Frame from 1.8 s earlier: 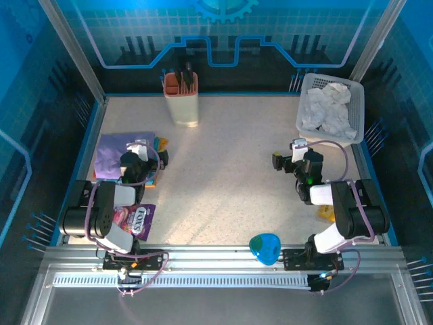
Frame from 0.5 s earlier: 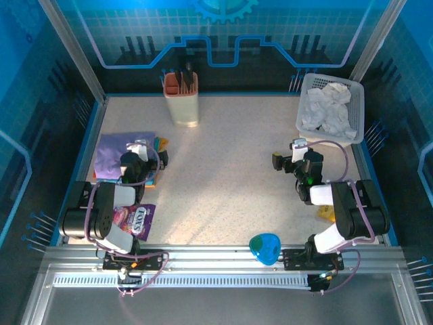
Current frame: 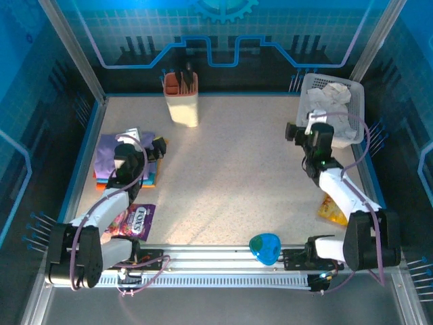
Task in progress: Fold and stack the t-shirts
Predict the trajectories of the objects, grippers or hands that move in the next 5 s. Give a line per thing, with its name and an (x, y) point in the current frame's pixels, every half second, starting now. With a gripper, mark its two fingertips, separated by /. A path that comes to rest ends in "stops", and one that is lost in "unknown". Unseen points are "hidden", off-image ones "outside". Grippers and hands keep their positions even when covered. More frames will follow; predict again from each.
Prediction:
white t-shirt: (329, 110) (329, 110) (328, 110) (328, 111) (327, 113) (318, 125) (296, 129) (252, 165) (235, 180) stops
white plastic basket: (331, 110) (331, 110) (329, 111) (329, 112) (332, 117) (334, 123) (333, 124) (333, 124) (333, 124) (335, 117) (337, 112)
robot's left gripper: (136, 142)/(159, 138) (165, 142)/(187, 142) (174, 159)/(195, 159) (179, 161)/(200, 162) (180, 165)/(202, 165) (184, 165)/(204, 164) (184, 159)/(205, 157) (174, 158)/(195, 155) (189, 176)/(207, 175) (190, 180)/(208, 178) (187, 183)/(204, 182)
robot's right gripper: (294, 124)/(319, 127) (304, 108)/(325, 119) (308, 111)/(327, 122) (305, 124)/(318, 132) (317, 134)/(318, 135) (317, 127)/(317, 127) (289, 113)/(290, 113) (252, 160)/(276, 155) (283, 162)/(303, 172) (300, 143)/(316, 157) (306, 139)/(322, 154)

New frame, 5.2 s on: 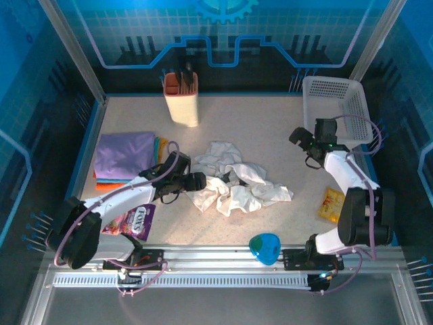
white t-shirt: (235, 180) (235, 180) (234, 180) (232, 179) (235, 162) (232, 147) (234, 150) (238, 160) (239, 169) (239, 173) (239, 173)
robot's left gripper: (185, 184)/(202, 182) (190, 181)/(206, 178) (196, 179)/(206, 177) (201, 175)/(201, 175) (192, 139)/(193, 139) (166, 111)/(167, 111) (150, 105)/(151, 105) (179, 115)/(181, 115) (179, 124)/(197, 126) (170, 193)/(187, 191) (170, 216)/(188, 211)
robot's right gripper: (296, 138)/(315, 151) (261, 176)/(280, 176) (251, 204)/(264, 199) (255, 204)/(256, 204) (279, 154)/(279, 154) (321, 123)/(322, 123) (343, 125)/(344, 125) (311, 129)/(311, 129) (286, 133)/(311, 138) (278, 172)/(302, 177) (278, 203)/(297, 212)

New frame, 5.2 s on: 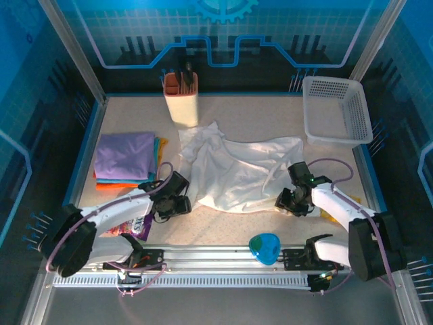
white t-shirt: (239, 173) (236, 162) (235, 156) (235, 157) (235, 157) (235, 157) (235, 156) (235, 155) (235, 155) (234, 160) (231, 170)
robot's left gripper: (172, 212)/(186, 209) (181, 178)/(181, 178) (174, 136)/(186, 133) (179, 186)/(193, 184) (183, 194)/(193, 192) (189, 181)/(189, 181) (188, 176)/(188, 175) (188, 170)/(188, 170) (185, 169)/(186, 169) (172, 177)/(172, 177) (158, 205)/(158, 205)
robot's right gripper: (279, 206)/(288, 211) (287, 186)/(287, 186) (286, 146)/(293, 150) (278, 152)/(297, 162) (284, 170)/(303, 178) (287, 175)/(297, 178) (297, 168)/(297, 168) (289, 171)/(300, 173) (296, 171)/(297, 171) (313, 164)/(313, 164) (332, 175)/(332, 175)

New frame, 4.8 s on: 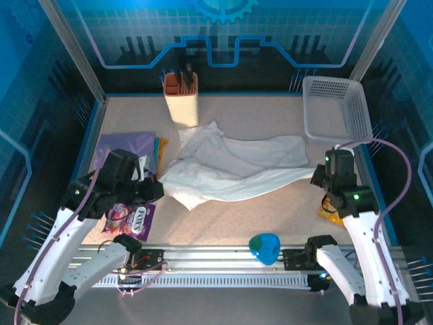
white t-shirt: (231, 167) (231, 176) (232, 183) (232, 183) (232, 183) (232, 183) (232, 183) (232, 182) (232, 182) (231, 181) (229, 179)
robot's left gripper: (163, 192)/(163, 192) (153, 219)/(154, 218) (147, 232)/(158, 227) (167, 167)/(178, 162) (176, 143)/(185, 139) (179, 141)/(187, 139) (180, 139)/(182, 139) (180, 140)/(186, 138) (180, 136)/(181, 136) (178, 109)/(178, 109) (178, 94)/(178, 94)
robot's right gripper: (326, 171)/(326, 171) (330, 177)/(333, 179) (328, 176)/(344, 182) (289, 166)/(307, 169) (274, 164)/(293, 168) (275, 158)/(294, 162) (278, 157)/(296, 162) stops

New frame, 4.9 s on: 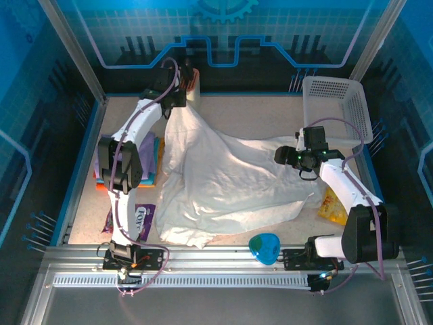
robot's left gripper: (178, 98)/(178, 98) (171, 92)/(183, 93) (172, 121)/(188, 121) (172, 155)/(187, 154) (159, 198)/(172, 192) (156, 231)/(163, 225) (156, 238)/(164, 234) (156, 234)/(163, 231) (160, 231)/(166, 228) (163, 230)/(165, 229) (165, 219)/(165, 219)
robot's right gripper: (278, 157)/(295, 161) (279, 159)/(295, 164) (283, 181)/(301, 187) (298, 202)/(315, 212) (293, 193)/(314, 208) (290, 196)/(309, 209) (290, 194)/(308, 207) (291, 194)/(310, 206) (290, 192)/(308, 205) (291, 192)/(309, 205) (295, 204)/(315, 219)

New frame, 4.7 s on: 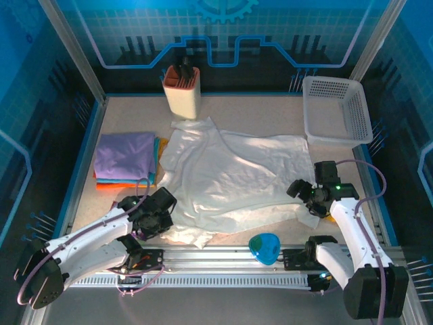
white t-shirt: (230, 180) (230, 180) (231, 179) (230, 169) (228, 155) (227, 142) (225, 139) (225, 172) (228, 184) (229, 176) (230, 175)
robot's left gripper: (164, 228)/(164, 228) (164, 217)/(165, 216) (163, 215)/(164, 215) (164, 214)/(164, 214) (163, 195)/(163, 195) (162, 117)/(163, 117) (126, 95)/(127, 95) (107, 80)/(107, 80) (156, 97)/(156, 97) (161, 101)/(162, 101) (161, 114)/(161, 114)
robot's right gripper: (292, 193)/(311, 207) (297, 209)/(313, 222) (299, 213)/(310, 223) (299, 215)/(300, 215) (303, 192)/(303, 192) (312, 132)/(313, 132) (336, 109)/(337, 109) (350, 108)/(351, 108) (304, 137)/(304, 137) (290, 132)/(291, 132) (292, 136)/(292, 136)

